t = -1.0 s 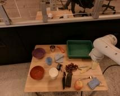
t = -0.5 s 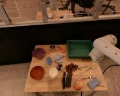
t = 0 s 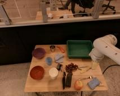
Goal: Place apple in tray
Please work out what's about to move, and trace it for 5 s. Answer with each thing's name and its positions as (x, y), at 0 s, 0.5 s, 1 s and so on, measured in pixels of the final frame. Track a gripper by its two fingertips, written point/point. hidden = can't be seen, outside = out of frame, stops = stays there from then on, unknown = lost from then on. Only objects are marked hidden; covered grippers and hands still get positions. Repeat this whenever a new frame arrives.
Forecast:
red-yellow apple: (79, 85) (79, 85) (79, 85) (79, 85) (79, 85) (79, 85) (79, 85) (79, 85) (79, 85) (78, 85) (79, 81)
robot's right gripper: (93, 69)/(89, 56) (93, 69)/(89, 56) (93, 69)/(89, 56) (93, 69)/(89, 56) (92, 72)/(88, 59) (93, 83)/(88, 68) (88, 88)/(83, 72) (84, 90)/(80, 75) (84, 94)/(78, 79) (80, 93)/(76, 81) (77, 88)/(74, 80)

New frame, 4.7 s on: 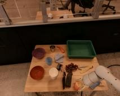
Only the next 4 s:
red-yellow apple: (78, 86) (80, 78) (80, 68) (78, 57) (76, 50) (75, 46) stops
robot's right gripper: (79, 91)/(76, 81) (77, 86)/(75, 78) (79, 70)/(79, 67) (76, 58)/(76, 56) (74, 49)/(75, 47) (74, 46)/(75, 45) (74, 46)/(76, 45) (72, 48)/(78, 43) (72, 49)/(78, 43)

